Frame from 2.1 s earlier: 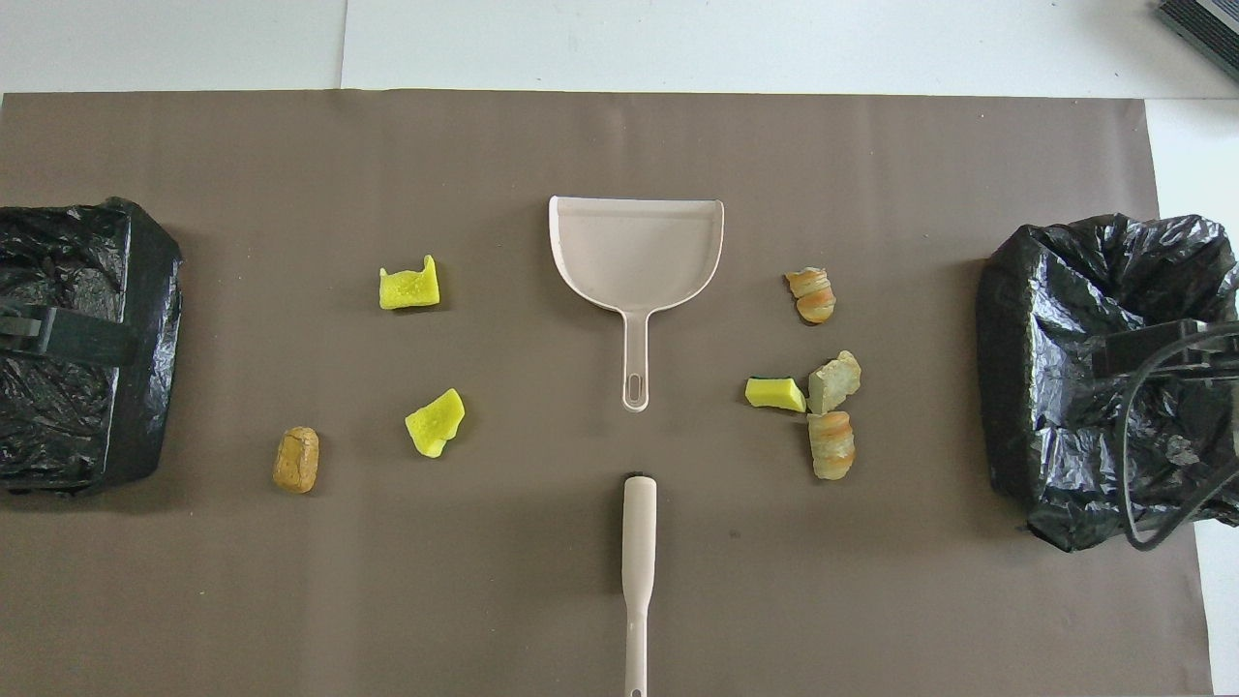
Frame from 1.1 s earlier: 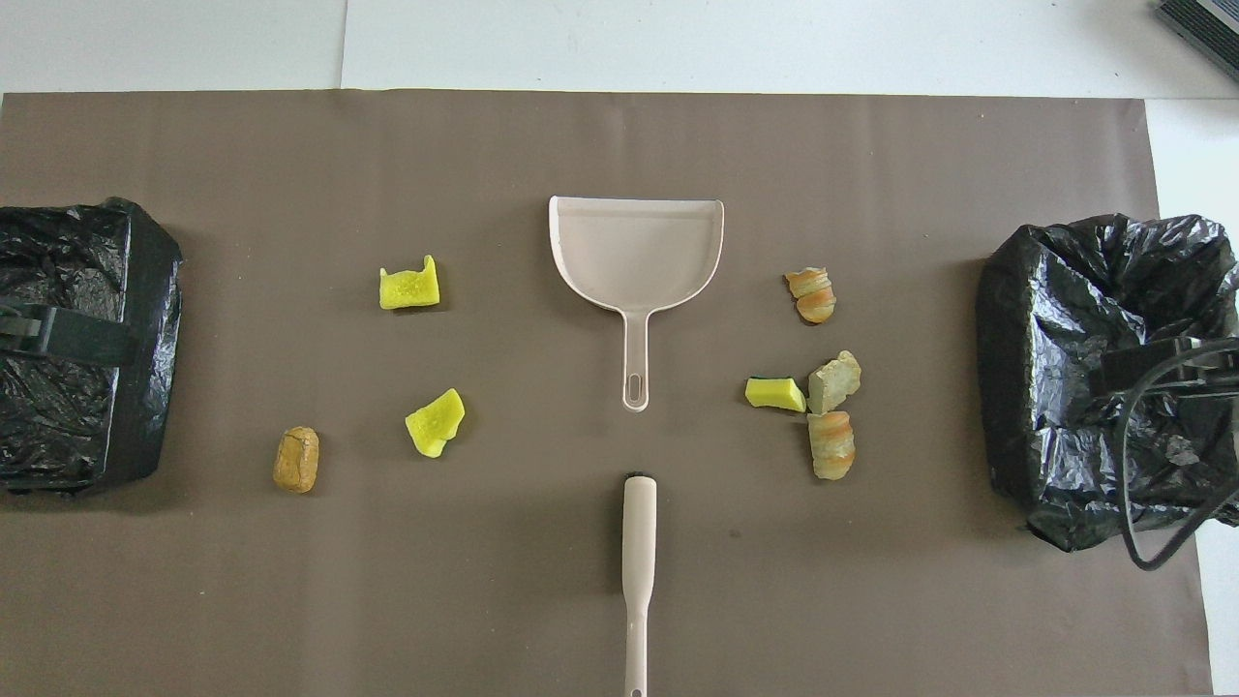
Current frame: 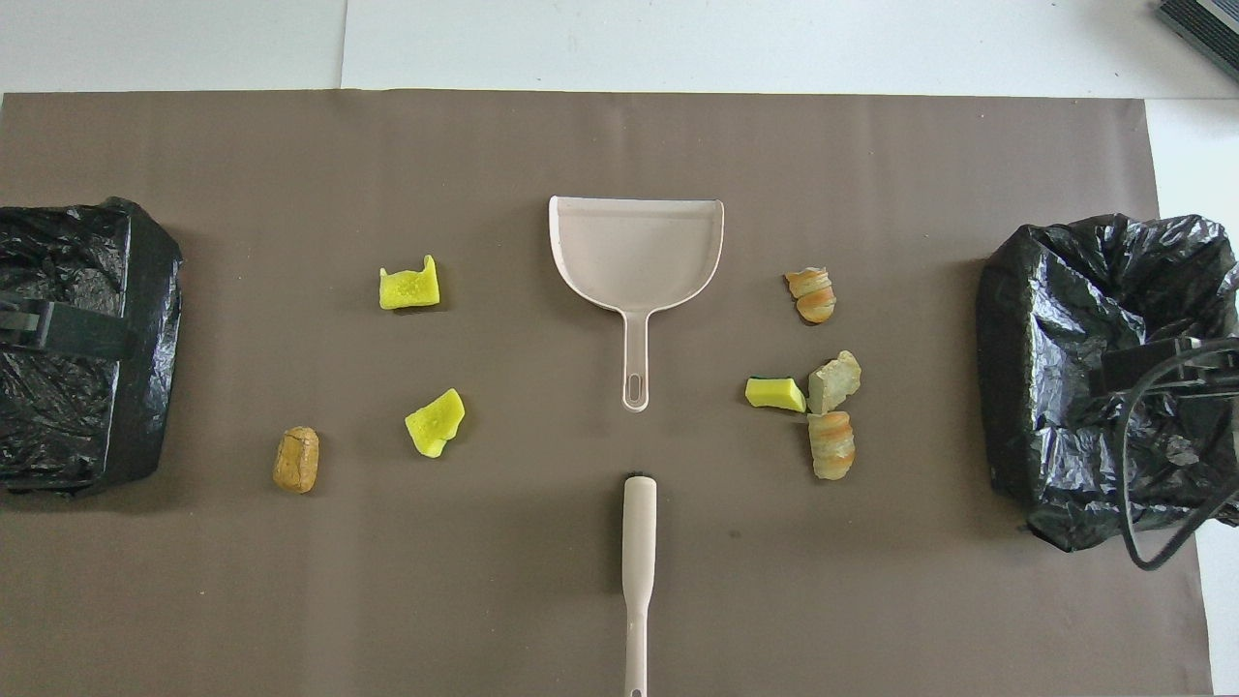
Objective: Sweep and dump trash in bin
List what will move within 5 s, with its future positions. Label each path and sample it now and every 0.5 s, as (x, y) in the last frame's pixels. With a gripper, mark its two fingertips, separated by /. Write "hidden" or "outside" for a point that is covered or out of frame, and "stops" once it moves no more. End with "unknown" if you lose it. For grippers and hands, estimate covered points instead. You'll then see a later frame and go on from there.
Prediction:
beige dustpan: (637, 275) (637, 275) (637, 275) (637, 275) (637, 275) (637, 275) (636, 275) (639, 268) (656, 245) (683, 242) (696, 283)
beige hand brush: (639, 587) (639, 587) (639, 587) (639, 587) (639, 587) (639, 587) (639, 587) (639, 587) (639, 587) (639, 587) (597, 559)
robot's left gripper: (120, 344)/outside (120, 343)/outside (122, 343)/outside (199, 363)/(81, 342) (428, 469)/(325, 442) (570, 579)/(481, 554) (627, 644)/(547, 624) (672, 657)/(596, 644) (666, 656)/(600, 646) (641, 648)/(621, 646) (612, 611)/(590, 611)
robot's right gripper: (1209, 381)/(1098, 381) (1209, 384)/(1097, 383) (1181, 406)/(1071, 415) (917, 310)/(831, 312) (733, 318)/(661, 305) (671, 339)/(600, 329) (665, 350)/(619, 347) (670, 340)/(646, 344) (742, 299)/(722, 313) (779, 297)/(765, 317) (794, 305)/(785, 328)

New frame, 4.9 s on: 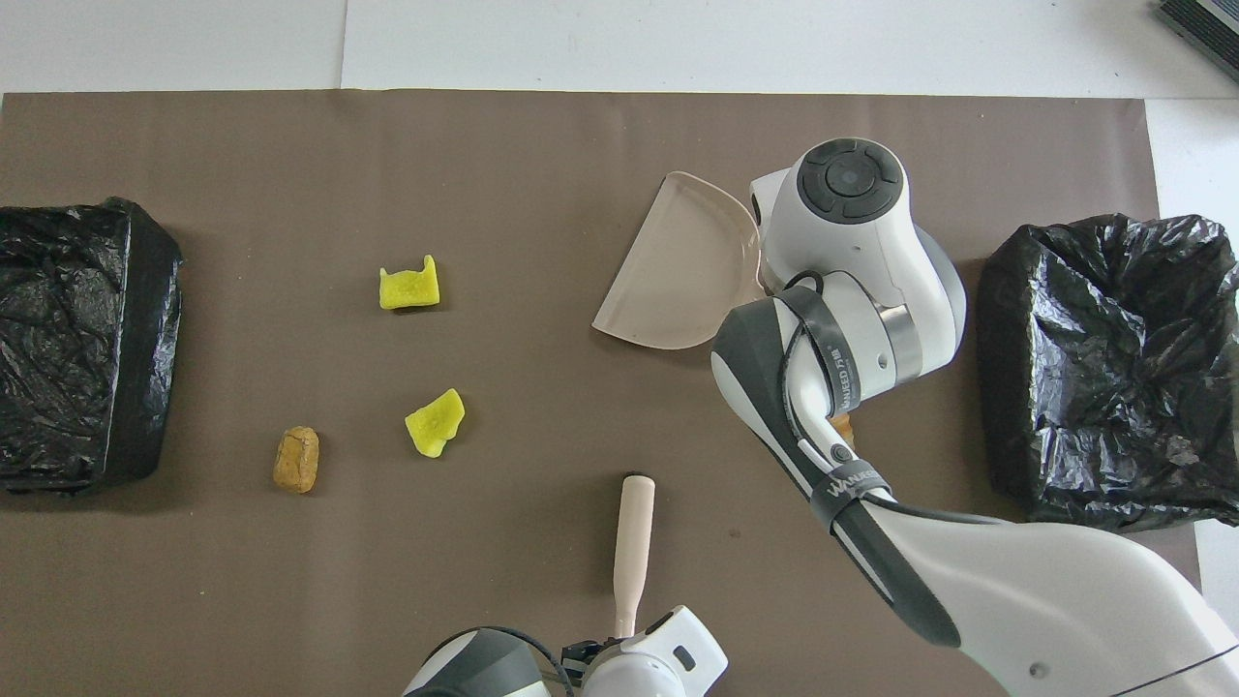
beige dustpan: (695, 271) (697, 312) (650, 360) (614, 377) (583, 385) (583, 385) (583, 385) (585, 387) stops
beige hand brush: (629, 589) (517, 486) (374, 459) (315, 472) (238, 515) (254, 523) (405, 455) (488, 459) (540, 407) (449, 345) (347, 294)
yellow sponge piece: (436, 422) (436, 422) (436, 422) (436, 422) (436, 422) (436, 422) (470, 434) (506, 435) (594, 420) (600, 438) (602, 438)
brown bread nugget: (296, 459) (296, 459) hidden hidden (296, 459) (298, 459) (461, 393) (511, 399) (581, 385) stops
robot's left gripper: (629, 637)/(608, 635) (537, 538)/(515, 543) (405, 500)/(383, 509) (326, 514)/(302, 525) (274, 551)/(251, 564) (340, 536)/(321, 548) (437, 485)/(419, 496) (514, 502)/(496, 510) (566, 445)/(546, 451) (476, 387)/(456, 393) (349, 341)/(327, 341)
robot's right gripper: (789, 299)/(779, 321) (795, 318)/(788, 342) (749, 352)/(746, 377) (692, 378)/(689, 402) (680, 389)/(676, 412) (680, 389)/(675, 413) (680, 389)/(676, 413) (682, 391)/(677, 415) (685, 393)/(681, 417) stops

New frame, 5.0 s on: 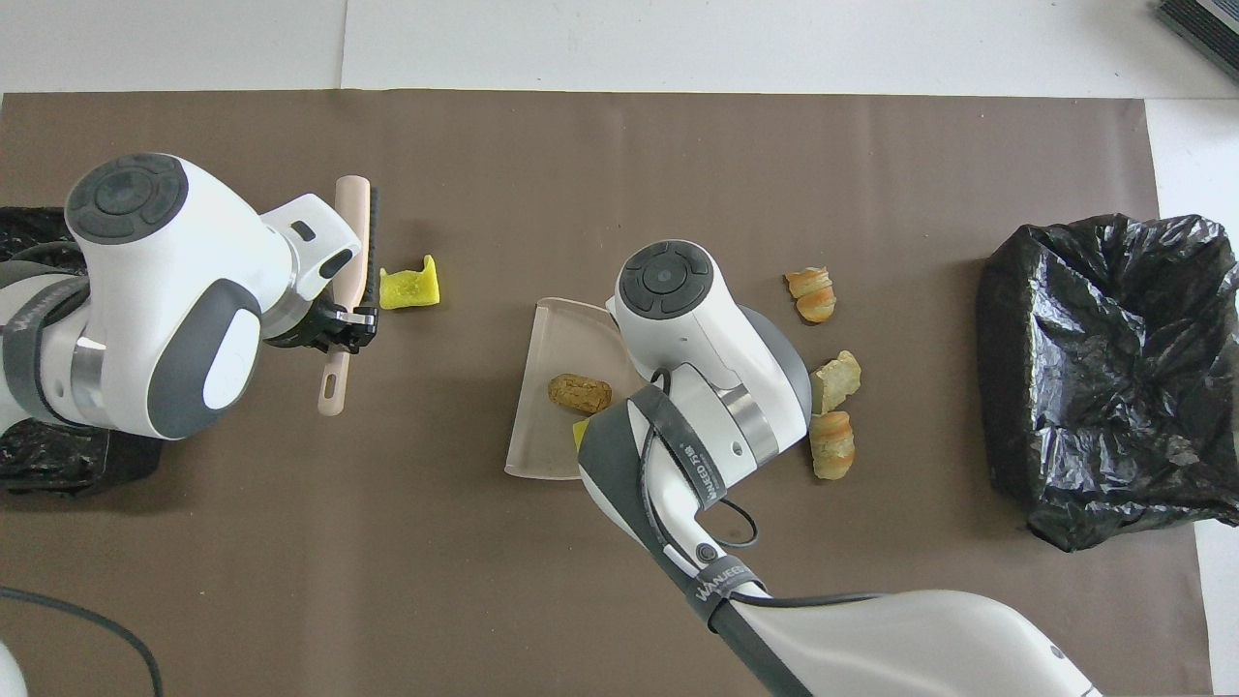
beige dustpan: (592, 391) (592, 391) (592, 391) (594, 393) (607, 387) (619, 381) (803, 290) (836, 281) (1181, 337) (1196, 378) (1200, 389)
beige hand brush: (347, 294) (306, 302) (378, 341) (465, 397) (470, 393) (476, 389) (513, 445) (527, 463) (618, 581) stops
yellow sponge piece with pointed corners: (408, 287) (408, 287) (459, 302) (544, 348) (572, 339) (600, 329) (776, 230) (813, 219) (1146, 281) (1134, 329) (1119, 351)
yellow sponge piece: (602, 438) (602, 438) (602, 438) (606, 440) (617, 434) (627, 428) (800, 347) (834, 339) (1195, 397) (1191, 423) (1174, 435)
brown bread nugget: (579, 393) (579, 393) (579, 393) (583, 397) (596, 389) (610, 381) (782, 292) (817, 283) (1164, 345) (1160, 382) (1142, 396)
robot's left gripper: (349, 341)/(327, 341) (299, 347)/(280, 342) (393, 400)/(377, 390) (457, 442)/(440, 433) (496, 438)/(478, 432) (478, 433)/(458, 430) (524, 494)/(504, 492) (621, 595)/(600, 596) (633, 633)/(613, 636) (646, 612)/(587, 618) (586, 481)/(505, 481)
robot's right gripper: (693, 396)/(688, 420) (693, 396)/(689, 420) (694, 397)/(689, 421) (696, 401)/(692, 425) (701, 407)/(697, 430) (721, 392)/(716, 416) (929, 321)/(920, 347) (1176, 325)/(1167, 351) outside outside outside

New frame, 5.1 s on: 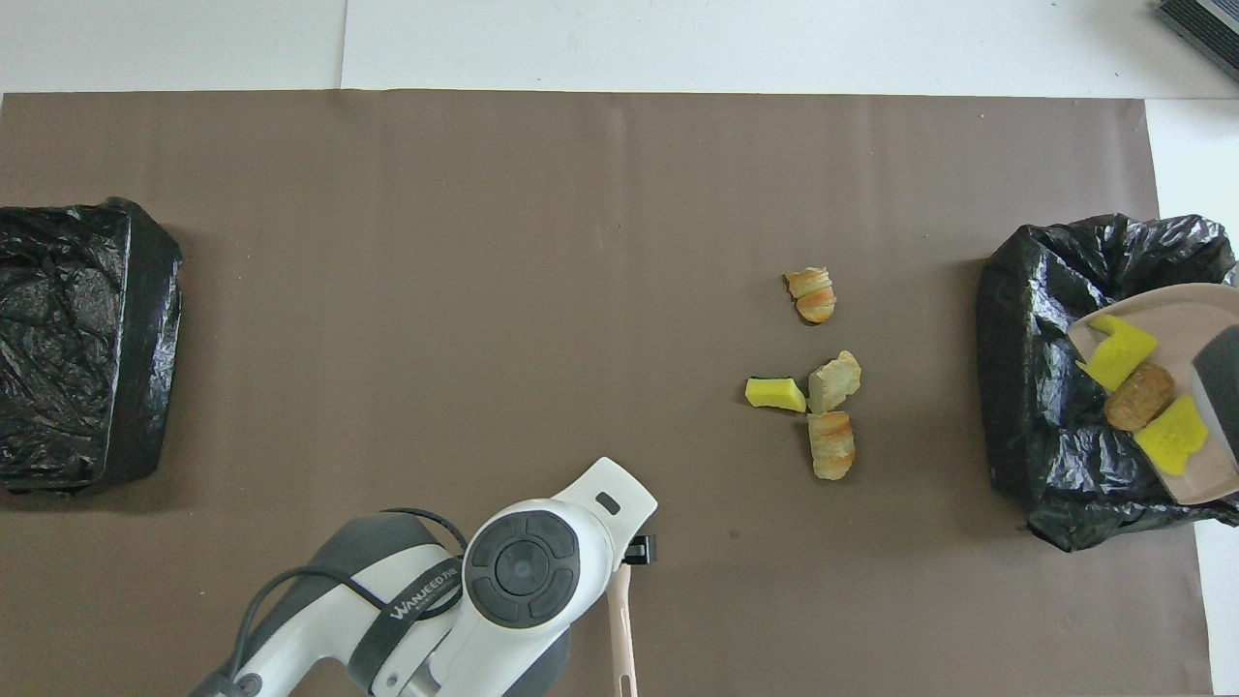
beige dustpan: (1200, 389) (1228, 402) (1237, 424) (1204, 401) (1062, 313) (848, 256) (684, 249) (619, 261) (606, 272) stops
yellow sponge piece: (1171, 436) (1149, 438) (1144, 430) (1146, 428) hidden hidden (1146, 428) stops
brown bread nugget: (1138, 397) (1064, 399) (1066, 395) (1069, 393) hidden hidden (1069, 393) stops
robot's left gripper: (567, 459)/(485, 458) (342, 317)/(237, 306) (121, 302)/outside (120, 307)/(4, 286) (105, 340)/outside (106, 346)/outside (101, 345)/outside (101, 345)/outside (101, 345)/outside (106, 346)/outside (187, 306)/(72, 274)
robot's right gripper: outside outside outside outside (1200, 387)/(1173, 413) (876, 350)/(848, 358) (662, 342)/(637, 338) (601, 351)/(577, 346) (669, 371)/(606, 361) (723, 475)/(635, 469) (675, 588)/(596, 590)

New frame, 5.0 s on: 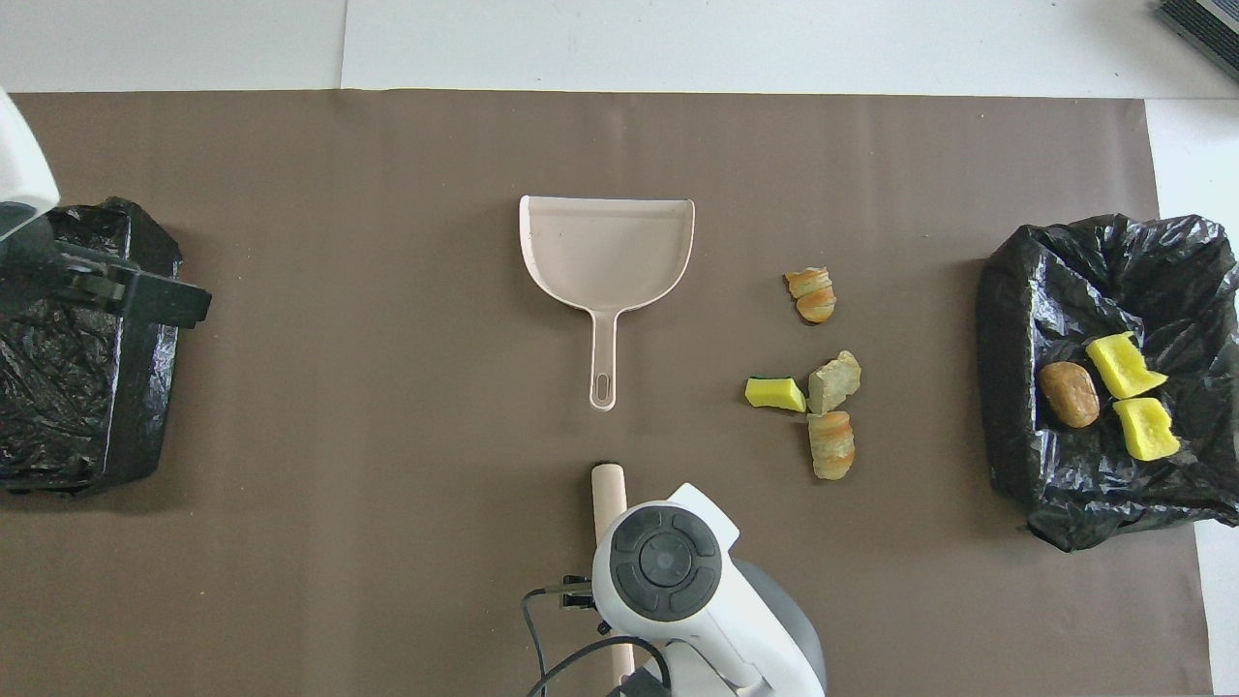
beige dustpan: (606, 275) (606, 275) (606, 275) (606, 275) (607, 274) (611, 268) (605, 272) (586, 314) (583, 360) (583, 370) (577, 369)
beige hand brush: (616, 579) (616, 579) (616, 579) (624, 585) (686, 558) (780, 504) (853, 471) (894, 464) (832, 489) (737, 486) (656, 462)
small yellow and green sponge piece: (774, 393) (774, 393) (774, 393) (774, 393) (774, 393) (774, 393) (774, 393) (768, 393) (734, 388) (670, 369) (611, 345)
pale bread chunk: (834, 381) (834, 381) (834, 381) (834, 381) (834, 381) (834, 381) (834, 381) (824, 386) (774, 399) (677, 407) (581, 405)
striped bread roll piece: (831, 443) (831, 443) (831, 443) (831, 443) (831, 443) (831, 443) (831, 443) (826, 446) (785, 458) (710, 467) (650, 462)
robot's left gripper: (187, 306)/(72, 274) (430, 270)/(344, 236) (592, 321)/(520, 293) (625, 347)/(555, 327) (631, 346)/(572, 333) (608, 332)/(584, 327) (544, 335)/(524, 318) (495, 357)/(486, 333) (498, 393)/(494, 368) stops
robot's right gripper: (675, 588)/(596, 590) (662, 640)/(587, 646) (645, 644)/(607, 647) (644, 654)/(623, 655) (725, 619)/(703, 619) (812, 551)/(790, 550) (925, 507)/(902, 508) (923, 534)/(902, 537) (844, 548)/(824, 552) (714, 563)/(696, 566) (664, 523)/(644, 526)

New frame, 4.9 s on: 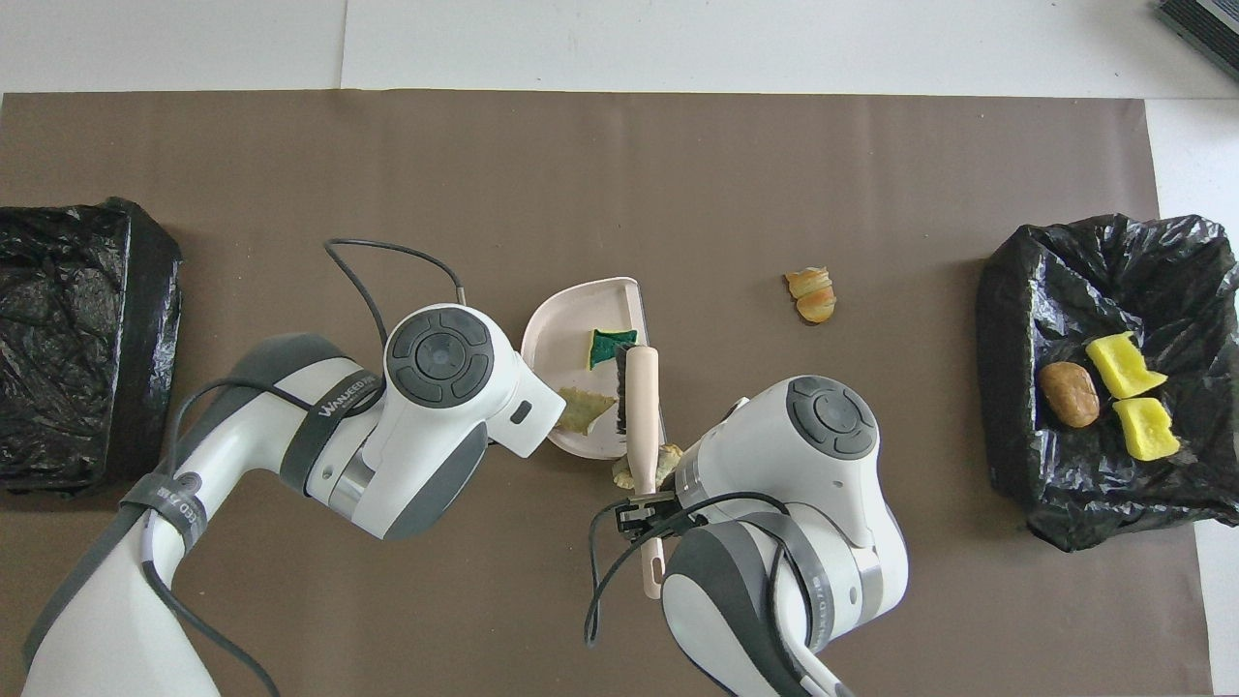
beige dustpan: (579, 370) (567, 362) (554, 368) (550, 403) (567, 443) (567, 445) (569, 434) (516, 386) (307, 341) (73, 335) (16, 345)
beige hand brush: (645, 470) (728, 414) (850, 337) (873, 337) (747, 416) (670, 476) (689, 449) (731, 473) (687, 548) (662, 571) (662, 573)
small yellow and green sponge piece: (612, 347) (604, 339) (589, 343) (587, 376) (602, 414) (550, 424) (552, 414) (497, 365) (293, 321) (64, 321) hidden
small striped croissant piece: (811, 294) (811, 294) (811, 294) (811, 294) (697, 364) (612, 422) (602, 414) (550, 367) (352, 324) (130, 314) hidden
pale bread chunk: (583, 409) (573, 387) (558, 397) (554, 430) (571, 469) (575, 472) (567, 465) (514, 418) (311, 383) (93, 381) hidden
striped bread roll piece: (648, 467) (658, 436) (693, 426) (693, 426) (693, 426) (625, 494) (616, 486) (565, 442) (367, 407) (139, 402) (31, 413)
robot's left gripper: (491, 395)/(488, 370) (481, 386)/(478, 360) (466, 393)/(462, 367) (462, 429)/(459, 404) (477, 470)/(474, 444) (480, 477)/(476, 452) (483, 468)/(478, 443) (440, 418)/(435, 393) (199, 380)/(193, 351) outside outside
robot's right gripper: (657, 531)/(637, 533) (759, 485)/(738, 491) (879, 390)/(859, 396) (900, 389)/(882, 396) (785, 467)/(768, 474) (699, 532)/(683, 538) (710, 512)/(690, 515) (744, 545)/(721, 544) (703, 619)/(682, 619) (676, 639)/(656, 639) (679, 642)/(659, 642)

